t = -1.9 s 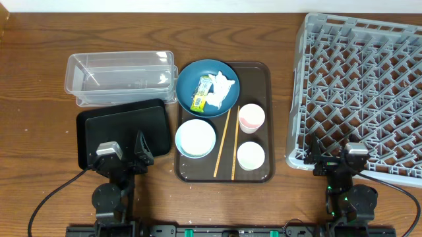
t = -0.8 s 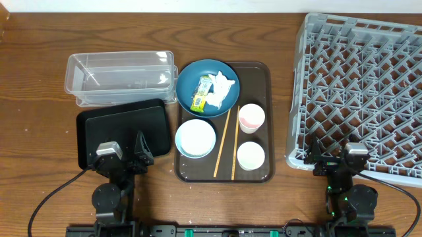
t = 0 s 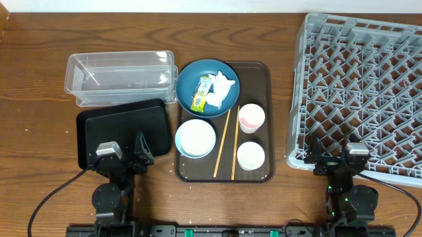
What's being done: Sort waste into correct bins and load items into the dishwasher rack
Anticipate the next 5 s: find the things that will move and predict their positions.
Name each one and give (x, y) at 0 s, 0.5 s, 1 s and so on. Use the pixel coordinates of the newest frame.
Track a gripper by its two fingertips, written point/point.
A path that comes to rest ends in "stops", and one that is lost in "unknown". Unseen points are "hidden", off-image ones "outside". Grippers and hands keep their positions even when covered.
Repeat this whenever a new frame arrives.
crumpled white napkin: (220, 90) (220, 90) (220, 90) (220, 90) (220, 90) (216, 85) (211, 79) hidden hidden hidden (143, 82)
robot's left gripper: (110, 138)/(140, 133) (110, 125)/(142, 118) (119, 117)/(149, 109) (168, 66)/(197, 70) (204, 91)/(220, 96) (206, 99)/(213, 102) (208, 89)/(208, 89) (141, 55)/(141, 55) (143, 63)/(162, 63) (195, 87)/(213, 92) (205, 98)/(206, 98)
robot's right gripper: (314, 133)/(350, 135) (329, 112)/(369, 117) (324, 99)/(363, 103) (324, 97)/(363, 101) stops

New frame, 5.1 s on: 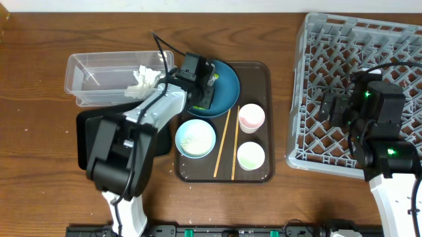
yellow-green snack wrapper: (206, 92) hidden hidden hidden (135, 84) (135, 84) hidden hidden hidden hidden hidden
pink cup: (251, 118) (251, 118) (251, 118) (251, 118) (252, 119) (250, 104) (248, 75) (256, 79) (258, 82) (284, 83) (374, 90)
robot's left gripper: (205, 95)/(205, 95) (158, 66)/(159, 66) (137, 76)/(153, 75) (216, 87)/(230, 92) (241, 120)/(250, 124) (234, 110)/(235, 110) (235, 72)/(235, 72) (242, 80)/(242, 80) (244, 81)/(244, 81) (212, 97)/(227, 94) (182, 93)/(203, 94)
robot's right gripper: (324, 95)/(363, 99) (324, 95)/(363, 99) (324, 95)/(363, 99) (324, 95)/(363, 99) (324, 95)/(363, 99) (325, 95)/(363, 99) (272, 86)/(293, 70) (262, 98)/(268, 75) (263, 96)/(266, 80) (280, 90)/(292, 86) (395, 100)/(416, 111)

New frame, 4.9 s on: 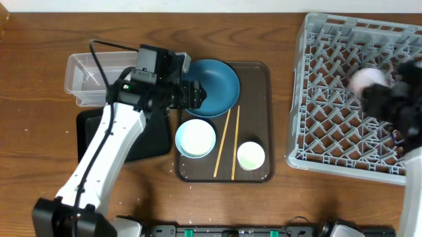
pink cup: (368, 84) (397, 117) (419, 144) (417, 147) (417, 147) hidden hidden hidden (417, 147) (417, 147) hidden
pale green-white cup: (251, 156) (251, 156) (251, 156) (251, 156) (249, 156) (240, 145) (221, 88) (227, 73) (240, 84) (246, 83) (287, 79)
robot's left gripper: (184, 93)/(205, 94) (181, 93)/(202, 94) (181, 93)/(202, 95) (193, 100)/(216, 104) (221, 138)/(242, 148) (233, 154)/(234, 154) (210, 85)/(211, 85) (221, 76)/(221, 76) (231, 85)/(231, 85) (230, 86)/(232, 86) (195, 99)/(213, 96)
robot's right gripper: (373, 94)/(393, 102) outside outside (407, 85)/outside (339, 73)/(372, 84) (338, 73)/(371, 84) (323, 75)/(353, 76) (263, 91)/(272, 67) (240, 103)/(243, 74) (241, 96)/(243, 80) (291, 87)/(308, 83)

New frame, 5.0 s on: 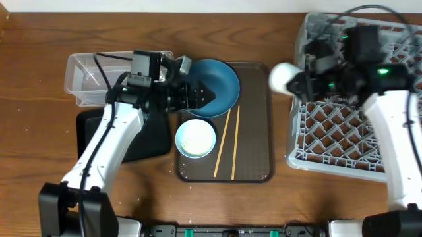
pale green-white cup: (287, 79) (364, 109) (392, 124) stops
dark blue plate: (208, 88) (208, 88) (208, 88) (208, 88) (208, 88) (208, 88) (208, 88) (230, 70) (344, 18) hidden hidden
robot's left gripper: (195, 99)/(213, 96) (158, 102)/(186, 101) (156, 102)/(184, 101) (155, 103)/(184, 102) (154, 106)/(185, 105) (153, 113)/(184, 111) stops
robot's right gripper: (291, 87)/(308, 83) (382, 105)/(405, 115) (390, 122)/(410, 133) (380, 119)/(415, 138) (348, 65)/(378, 77) (255, 72)/(277, 71) (236, 91)/(241, 91) (269, 62)/(269, 62) (413, 11)/(413, 11) outside outside

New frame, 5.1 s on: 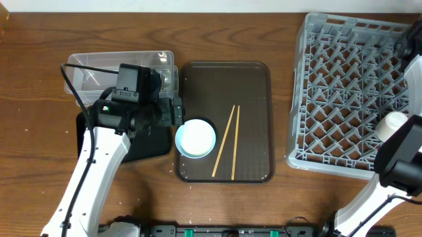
light blue bowl: (195, 138) (195, 138) (195, 138) (195, 138) (195, 138) (195, 138) (195, 138) (192, 136) (185, 132) (147, 122) (146, 122)
white rice: (196, 138) (196, 138) (196, 138) (196, 138) (196, 138) (196, 138) (196, 138) (193, 136) (185, 132) (143, 128) (136, 141)
robot's left gripper: (153, 114)/(184, 111) (153, 114)/(184, 111) (153, 114)/(184, 111) (153, 117)/(184, 114) (154, 118)/(183, 116) (168, 125)/(197, 126) (199, 129)/(225, 136) (216, 144)/(220, 145) (203, 134)/(203, 134) (159, 114)/(159, 114) (143, 112)/(143, 111)
robot's right gripper: outside outside (410, 56)/outside (319, 48)/(347, 45) (269, 65)/(294, 59) (238, 97)/(259, 88) (257, 87)/(281, 83) (273, 81)/(298, 79) (280, 80)/(305, 79) (292, 77)/(317, 78) (293, 76)/(318, 76)

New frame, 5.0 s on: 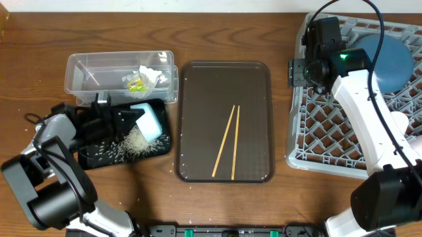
light blue bowl: (146, 122) (141, 121) (137, 120) (148, 117) (187, 104) (205, 100) (213, 96) (214, 95) (217, 95) (248, 65) hidden
robot's left gripper: (143, 112)/(143, 111) (131, 111)/(130, 110) (127, 109)/(127, 108) (146, 110)/(146, 109) (210, 104)/(211, 104) (222, 102)/(224, 103) (198, 97)/(212, 101) (162, 119)/(181, 120) stops
robot's right gripper: (293, 76)/(318, 76) (293, 76)/(318, 76) (295, 76)/(320, 76) (295, 76)/(320, 76) (294, 74)/(320, 75) (292, 75)/(319, 75) (271, 67)/(299, 66) (232, 81)/(250, 77) (231, 91)/(237, 90) (261, 64)/(261, 64) (367, 31)/(367, 31)

